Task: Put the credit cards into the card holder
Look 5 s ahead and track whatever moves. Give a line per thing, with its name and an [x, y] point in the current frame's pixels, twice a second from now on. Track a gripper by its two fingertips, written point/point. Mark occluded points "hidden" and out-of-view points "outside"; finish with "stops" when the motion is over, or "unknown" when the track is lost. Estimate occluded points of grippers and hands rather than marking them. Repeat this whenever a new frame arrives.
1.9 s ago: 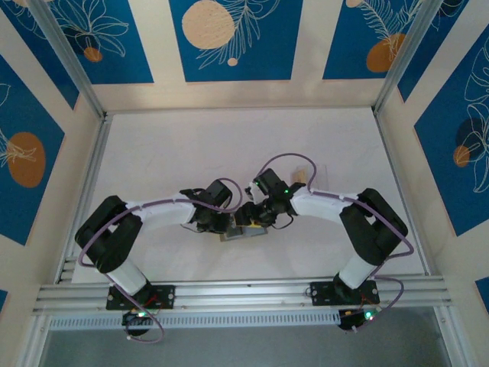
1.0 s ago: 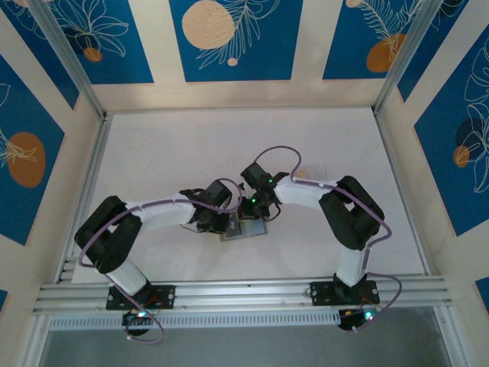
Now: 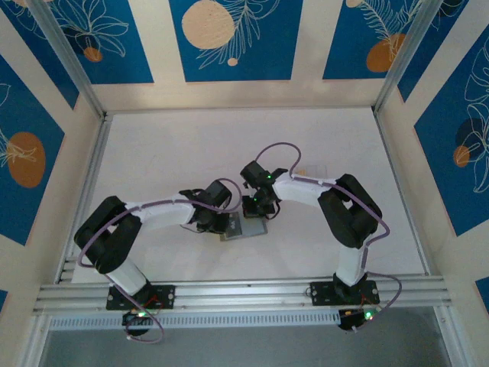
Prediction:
robot's left gripper: [221, 230]/[223, 230] [220, 229]/[225, 230] [206, 225]/[214, 226] [212, 215]/[219, 216] [225, 219]/[230, 220] stops
robot's right gripper: [249, 216]/[250, 216] [236, 219]/[236, 219] [225, 218]/[230, 219] [237, 191]/[243, 193] [296, 177]/[304, 179] [303, 178]/[311, 179] [301, 179]/[307, 179] [305, 179]/[308, 179] stops

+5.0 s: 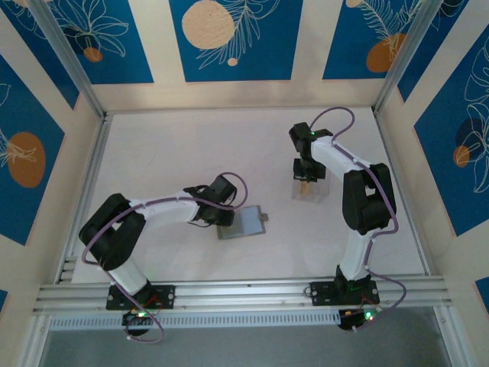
orange credit card: [305, 183] [301, 181] [297, 178] hidden hidden hidden [239, 209] [237, 209] [242, 209] [242, 212] [240, 214]
robot's right gripper: [308, 180]/[310, 180] [303, 179]/[306, 180] [296, 180]/[300, 180] [300, 179]/[300, 179] [285, 171]/[286, 171] [246, 199]/[247, 199] [240, 206]/[241, 206] [240, 207]/[240, 207] [245, 207]/[245, 208] [242, 207]/[243, 207] [240, 207]/[241, 207]

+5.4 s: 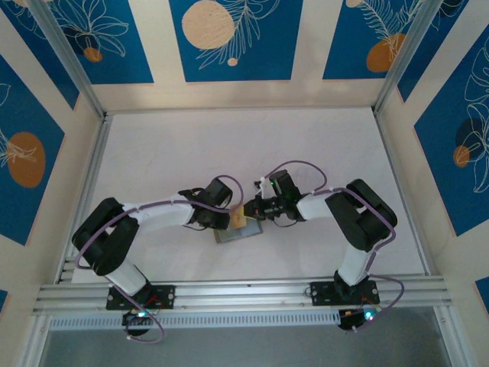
orange credit card: [238, 216] [238, 223] [235, 227] [228, 229] [227, 228] [227, 228] [224, 228] [220, 229] [221, 229] stops
robot's left gripper: [221, 222]/[224, 222] [221, 222]/[224, 222] [221, 222]/[224, 222] [212, 220]/[217, 221] [204, 233]/[205, 233] stops
robot's right gripper: [241, 213]/[241, 213] [242, 221]/[242, 221] [236, 223]/[236, 223] [230, 226]/[230, 226] [229, 226]/[229, 226] [232, 226]/[232, 226] [229, 226]/[229, 226] [222, 227]/[225, 228] [239, 217]/[247, 217] [256, 230]/[267, 228] [248, 227]/[261, 225]

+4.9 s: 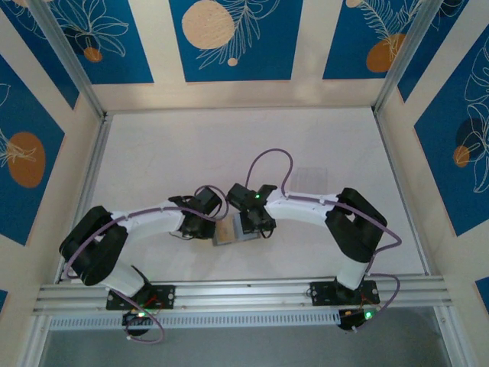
grey card holder wallet: [235, 228] [235, 228] [235, 228] [240, 224] [232, 227] [229, 228] [228, 228] [224, 229] stops
orange credit card: [225, 229] [225, 229] [225, 229] [236, 227] [231, 229] hidden hidden hidden hidden hidden hidden
robot's left gripper: [205, 234]/[206, 234] [205, 234]/[206, 234] [206, 234]/[207, 234] [207, 235]/[208, 235] [205, 233]/[207, 233] [193, 229]/[196, 228] [212, 209]/[214, 209] [217, 218]/[219, 219] [209, 233]/[210, 233] stops
robot's right gripper: [250, 228]/[263, 225] [253, 223]/[263, 220] [262, 220]/[263, 219] [262, 207]/[263, 207] [224, 222]/[224, 222] [207, 229]/[216, 229] [238, 215]/[240, 215] [227, 233]/[228, 233] [229, 220]/[236, 221] [229, 223]/[238, 223] [221, 226]/[224, 226]

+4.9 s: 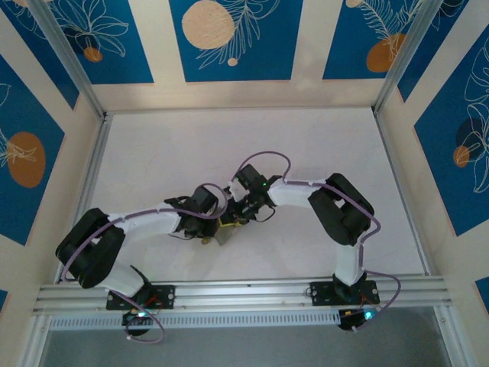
grey card holder wallet: [223, 229] [257, 212] [262, 223] [259, 226] stops
robot's left gripper: [210, 234]/[210, 234] [204, 229]/[209, 230] [198, 226]/[202, 227] [216, 213]/[219, 213] [250, 208]/[252, 209] [252, 214]/[254, 214] stops
robot's right gripper: [220, 225]/[225, 225] [253, 206]/[255, 206] [256, 224]/[265, 219] [270, 209]/[280, 208] [273, 216]/[277, 216] [271, 215]/[271, 215] [272, 217]/[273, 217] [265, 219]/[266, 219] [262, 217]/[263, 217] stops

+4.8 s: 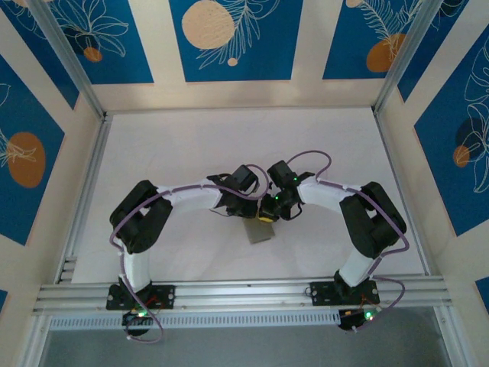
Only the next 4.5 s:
grey card holder wallet: [258, 226] [258, 226] [257, 227] [257, 229] [256, 232] [256, 234] [259, 237] stops
robot's left gripper: [252, 214]/[254, 215] [253, 214]/[254, 215] [253, 215]/[255, 215] [254, 215]/[255, 216] [254, 217]/[256, 217] [255, 218]/[256, 218] [244, 203]/[249, 202] [188, 167]/[213, 162] [134, 177]/[163, 176] [138, 179]/[165, 178]
robot's right gripper: [261, 218]/[261, 218] [261, 219]/[261, 219] [261, 221]/[261, 221] [260, 223]/[261, 223] [260, 227]/[261, 227] [261, 231]/[261, 231] [260, 234]/[266, 235] [259, 201]/[287, 203] [315, 172]/[340, 179] [313, 173]/[338, 175]

